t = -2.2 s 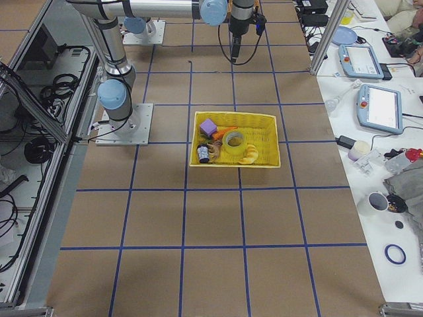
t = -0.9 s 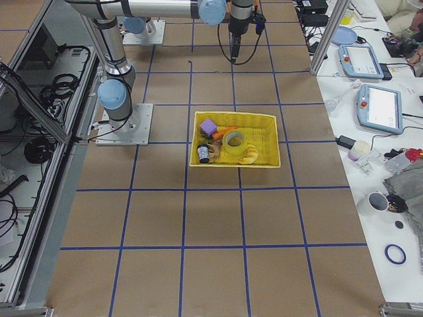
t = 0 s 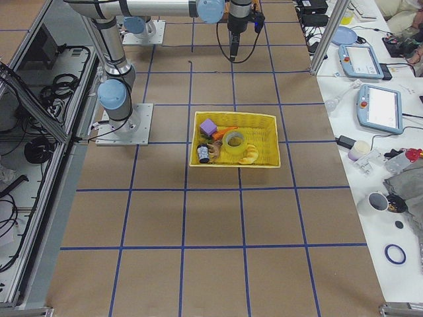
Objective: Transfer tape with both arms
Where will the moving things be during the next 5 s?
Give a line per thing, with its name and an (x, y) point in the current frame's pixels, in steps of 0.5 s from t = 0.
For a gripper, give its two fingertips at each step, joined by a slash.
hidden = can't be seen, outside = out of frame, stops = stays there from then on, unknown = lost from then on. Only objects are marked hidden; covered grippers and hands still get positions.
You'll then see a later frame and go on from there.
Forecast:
yellow tape roll: (235, 142) (235, 142) (235, 142) (235, 142) (235, 142) (235, 142) (239, 132) (243, 119) (241, 98) (232, 70) (225, 63)
robot's right gripper: (233, 47)/(232, 60) (232, 47)/(231, 60) (237, 57)/(235, 70) (245, 101)/(238, 114) (244, 120)/(235, 132) (244, 128)/(235, 139) (240, 135)/(237, 139) (245, 124)/(243, 127) (250, 91)/(248, 94) (240, 64)/(237, 66) (228, 57)/(225, 58)

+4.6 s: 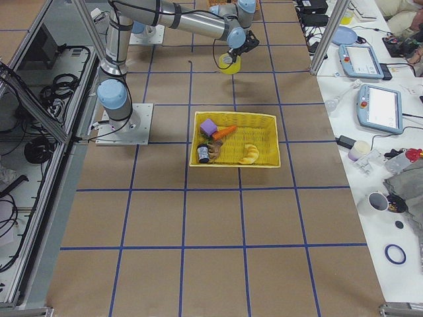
yellow tape roll: (229, 63) (223, 63) (217, 62) (215, 61) (215, 61) (215, 61) (215, 61) (215, 61) (217, 52) (220, 32) hidden
robot's left gripper: outside/(229, 4) outside/(229, 5) outside/(229, 5) outside/(229, 6) (222, 15)/(223, 22) (214, 40)/(213, 48) (213, 49)/(212, 57) (215, 54)/(214, 61) (218, 52)/(218, 54) (227, 26)/(226, 28) (226, 2)/(225, 4)
robot's right gripper: (237, 61)/(235, 63) (226, 56)/(223, 57) (222, 52)/(217, 55) (237, 51)/(226, 59) (248, 67)/(239, 77) (247, 74)/(238, 85) (246, 61)/(241, 75) (242, 57)/(240, 71) (232, 58)/(232, 73) stops

